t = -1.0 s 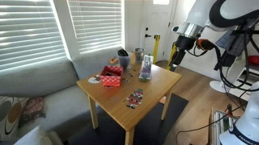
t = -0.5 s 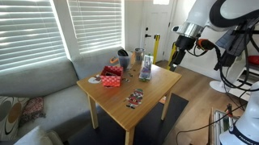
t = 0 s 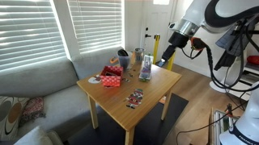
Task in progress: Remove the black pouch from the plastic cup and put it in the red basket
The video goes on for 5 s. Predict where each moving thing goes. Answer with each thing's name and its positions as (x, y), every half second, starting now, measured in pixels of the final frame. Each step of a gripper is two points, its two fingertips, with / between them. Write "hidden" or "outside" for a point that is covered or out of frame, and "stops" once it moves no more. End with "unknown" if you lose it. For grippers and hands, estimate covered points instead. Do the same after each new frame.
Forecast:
black pouch: (124, 59) (124, 59) (124, 59) (124, 59) (124, 59) (125, 58) (128, 54) (127, 44) (126, 35) (121, 36) (112, 51)
translucent plastic cup: (125, 60) (125, 60) (125, 60) (125, 60) (124, 60) (125, 60) (130, 60) (133, 61) stops
gripper: (162, 64)/(160, 66) (141, 57)/(132, 55) (135, 51)/(126, 49) (135, 49)/(126, 48) (131, 50)/(122, 51) (126, 54)/(122, 54) (123, 51)/(122, 51) (123, 42)/(123, 42) (121, 32)/(121, 31) (119, 25)/(118, 24) (107, 46)/(107, 46)

